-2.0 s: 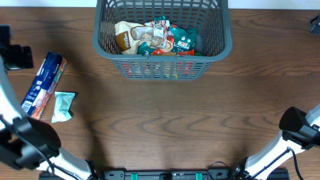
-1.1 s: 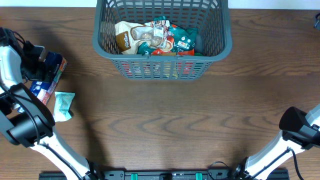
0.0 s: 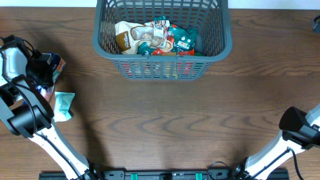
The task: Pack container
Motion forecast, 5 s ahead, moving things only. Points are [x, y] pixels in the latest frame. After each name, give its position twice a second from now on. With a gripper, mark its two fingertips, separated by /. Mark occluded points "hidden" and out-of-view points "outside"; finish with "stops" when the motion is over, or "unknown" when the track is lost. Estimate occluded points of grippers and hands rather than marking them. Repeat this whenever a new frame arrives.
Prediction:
long blue tissue multipack: [43, 84] [33, 42] hidden [160, 21] [161, 25] [161, 28] stops
small mint-green packet: [63, 107] [63, 107] hidden [63, 107] [63, 107] [63, 107] [63, 107] [63, 107] [63, 107] [63, 107] [65, 91]
robot's left gripper: [46, 86]/[52, 86] [28, 34]/[36, 34] outside [161, 16]/[162, 22] [160, 12]/[165, 37] outside/[151, 16] [8, 49]/[52, 51] [28, 76]/[61, 73] [45, 108]/[72, 102] [51, 106]/[76, 102] [56, 105]/[77, 102]
robot's right gripper: outside [317, 27]/outside stops

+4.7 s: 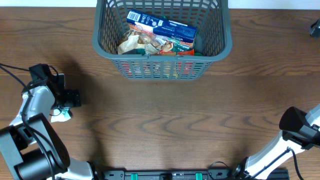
small mint-green packet: [63, 107] [67, 80] [70, 54] [74, 28] [129, 39] [146, 45] [137, 48] [130, 50] stops
robot's left gripper: [53, 105]/[77, 102] [60, 104]/[72, 103] [64, 99]/[68, 98] [72, 21]/[77, 22] [149, 24]/[151, 28] [152, 39]/[154, 43] [144, 27]/[155, 48] [59, 1]/[93, 16] [22, 38]/[62, 42] [50, 73]/[82, 76] [66, 80]/[94, 83]
robot's right gripper: [317, 27]/outside [317, 27]/outside [317, 27]/outside [317, 27]/outside [317, 27]/outside [316, 27]/outside [316, 26]/outside outside [265, 15]/[299, 15] [269, 57]/[308, 58] [242, 70]/[273, 71]

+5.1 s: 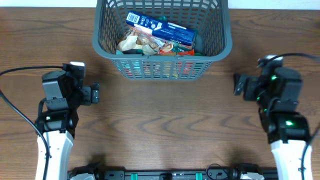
robot's left gripper: [67, 81]/[94, 84] [67, 81]/[95, 84] [67, 81]/[95, 84] [67, 81]/[95, 84] [67, 81]/[95, 83] [67, 81]/[95, 84] [67, 81]/[95, 84] [67, 81]/[95, 84] [67, 81]/[95, 84] [67, 81]/[95, 84] [71, 93]/[101, 98]
robot's right gripper: [237, 78]/[266, 79] [232, 90]/[259, 91] [232, 90]/[259, 91] [234, 97]/[261, 99] [228, 106]/[255, 105] [226, 97]/[253, 95] [224, 101]/[251, 99] stops

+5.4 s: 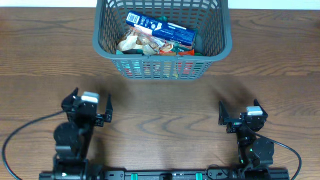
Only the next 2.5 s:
robot's left gripper: [80, 88]/[109, 94] [85, 95]/[113, 100] [86, 99]/[113, 104] stops

